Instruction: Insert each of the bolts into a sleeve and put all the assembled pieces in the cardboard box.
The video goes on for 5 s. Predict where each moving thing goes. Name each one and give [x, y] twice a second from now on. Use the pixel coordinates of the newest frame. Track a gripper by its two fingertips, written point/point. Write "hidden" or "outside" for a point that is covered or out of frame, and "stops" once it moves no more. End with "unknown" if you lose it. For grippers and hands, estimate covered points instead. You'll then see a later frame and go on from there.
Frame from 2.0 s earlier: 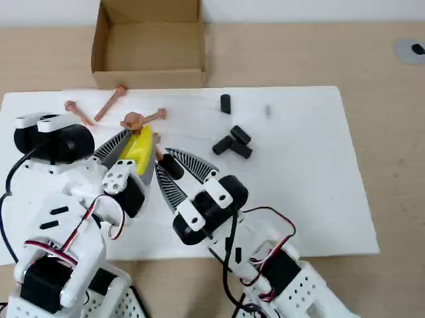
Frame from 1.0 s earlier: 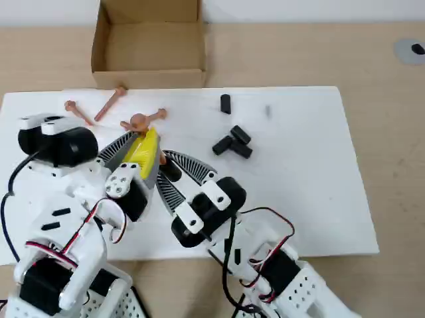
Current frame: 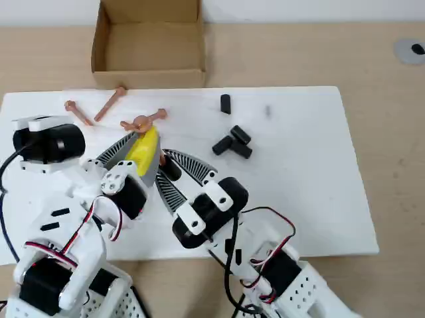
copper bolt: [155, 145] [162, 153] [181, 133] [194, 95] hidden hidden hidden [175, 65] stops
black sleeve: [170, 168] [172, 165] [182, 136] [195, 99] hidden hidden hidden [165, 69] stops
left gripper: [138, 131]/[155, 126] [134, 137]/[162, 131] [104, 140]/[133, 133] [70, 144]/[100, 134] [73, 151]/[103, 142] [75, 158]/[106, 150] [77, 160]/[108, 152] [77, 160]/[108, 152] [87, 158]/[116, 149] [65, 123]/[84, 113] [56, 119]/[75, 109]
right gripper: [155, 167]/[163, 149] [157, 164]/[167, 146] [167, 131]/[183, 117] [179, 80]/[199, 70] [174, 57]/[192, 49] [170, 33]/[185, 27] [167, 27]/[188, 20] [166, 24]/[203, 12] [179, 58]/[214, 45] [204, 101]/[234, 91] [211, 114]/[241, 105]

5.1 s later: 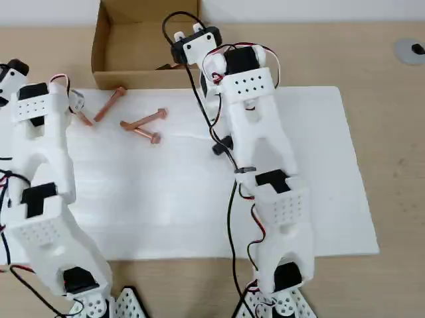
copper bolt: [78, 113] [78, 113] [78, 113] [78, 113] [76, 114] [61, 106] [41, 111] [36, 141] [34, 151] [32, 159] [31, 157]
left gripper: [56, 121]/[75, 110] [55, 118]/[74, 108] [60, 120]/[76, 109] [67, 122]/[79, 110] [71, 124]/[80, 119] [54, 112]/[63, 111] [28, 107]/[37, 102] [24, 137]/[35, 132] [25, 153]/[39, 146] [26, 165]/[42, 157] [25, 162]/[41, 154]
right gripper: [211, 115]/[241, 106] [211, 115]/[241, 106] [211, 115]/[241, 106] [211, 115]/[241, 106] [213, 115]/[243, 105] [216, 114]/[245, 104] [211, 126]/[240, 114] [207, 147]/[235, 130] [216, 153]/[240, 135] [226, 159]/[245, 140] [235, 159]/[248, 142]

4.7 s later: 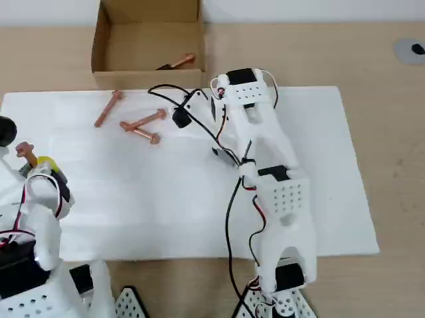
copper bolt: [33, 159] [30, 155] [29, 154] [55, 140] [74, 130] [87, 129] [105, 132] [123, 135] [133, 137] [132, 138] [134, 141]
black sleeve: hidden hidden [244, 138] [217, 129] [200, 124] hidden hidden hidden [159, 165] stops
left gripper: [27, 165]/[42, 157] [24, 160]/[40, 152] [23, 158]/[39, 150] [49, 142]/[64, 135] [66, 130]/[81, 123] [76, 126]/[90, 119] [93, 128]/[108, 121] [109, 129]/[126, 124] [119, 131]/[136, 125] [118, 131]/[135, 126] [120, 134]/[138, 130]
right gripper: [232, 162]/[248, 142] [238, 158]/[248, 142] [238, 146]/[250, 132] [210, 136]/[223, 122] [187, 141]/[200, 127] [174, 157]/[187, 144] [165, 162]/[178, 148] [156, 166]/[169, 152] [151, 168]/[163, 154] stops

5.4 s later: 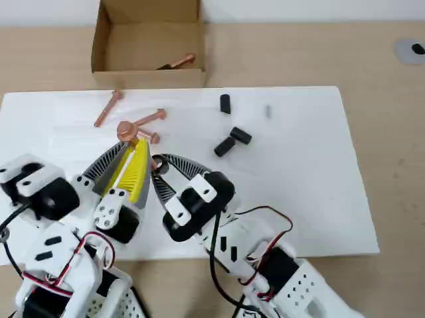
copper bolt: [140, 147] [146, 144] [151, 142] [150, 148] [150, 152] [156, 156] [161, 158] [167, 162] [171, 80] hidden hidden
black sleeve: [160, 164] [161, 165] [162, 169] [165, 166] [168, 163] [168, 163] [168, 164] [169, 163] hidden hidden hidden
left gripper: [126, 140]/[144, 137] [133, 137]/[151, 133] [137, 132]/[154, 131] [135, 143]/[154, 140] [133, 152]/[154, 146] [141, 152]/[160, 150] [147, 152]/[165, 154] [129, 168]/[156, 174] [77, 147]/[101, 139] [78, 145]/[102, 140] [80, 150]/[103, 145]
right gripper: [151, 169]/[163, 154] [154, 170]/[163, 154] [156, 175]/[163, 158] [158, 171]/[167, 155] [160, 168]/[170, 153] [161, 168]/[169, 153] [161, 169]/[170, 153] [158, 166]/[172, 150] [164, 86]/[179, 75] [172, 44]/[187, 37] [175, 56]/[196, 48]

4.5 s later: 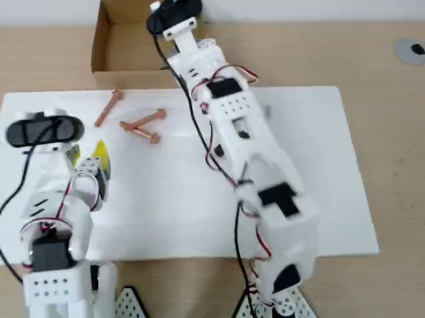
left gripper: [78, 145]/[102, 140] [80, 150]/[103, 145] [82, 154]/[105, 150] [81, 143]/[104, 138] [80, 131]/[103, 127] [85, 125]/[108, 119] [92, 121]/[113, 113] [100, 116]/[119, 106] [102, 113]/[120, 107] [104, 111]/[121, 109] [106, 108]/[121, 111]
right gripper: [172, 44]/[187, 37] [175, 56]/[196, 48] [178, 69]/[205, 60] [191, 71]/[218, 62] [205, 74]/[231, 64] [213, 80]/[240, 72] [221, 88]/[248, 80] [228, 96]/[256, 88] [222, 107]/[251, 98] [213, 120]/[242, 109] [203, 132]/[233, 119]

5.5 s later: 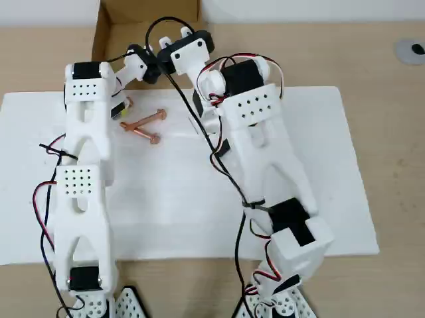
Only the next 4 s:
copper bolt: [116, 112] hidden hidden hidden [58, 137] [58, 141] [58, 144] [54, 140] [32, 137]
black sleeve: [224, 146] [224, 146] [224, 146] [224, 146] [224, 146] [223, 145] [221, 144] [219, 141] [186, 100]
left gripper: [110, 107]/[123, 114] [103, 99]/[116, 105] [35, 77]/[48, 78] [43, 105]/[57, 107] [51, 134]/[66, 136] [51, 137]/[66, 140] [51, 141]/[66, 144] [47, 136]/[62, 138] [25, 138]/[41, 137]
right gripper: [201, 134]/[231, 121] [201, 134]/[231, 121] [201, 136]/[230, 123] [206, 143]/[233, 132] [211, 150]/[236, 142] [212, 149]/[233, 141] [213, 149]/[230, 141] [211, 146]/[227, 138] [179, 106]/[194, 96]

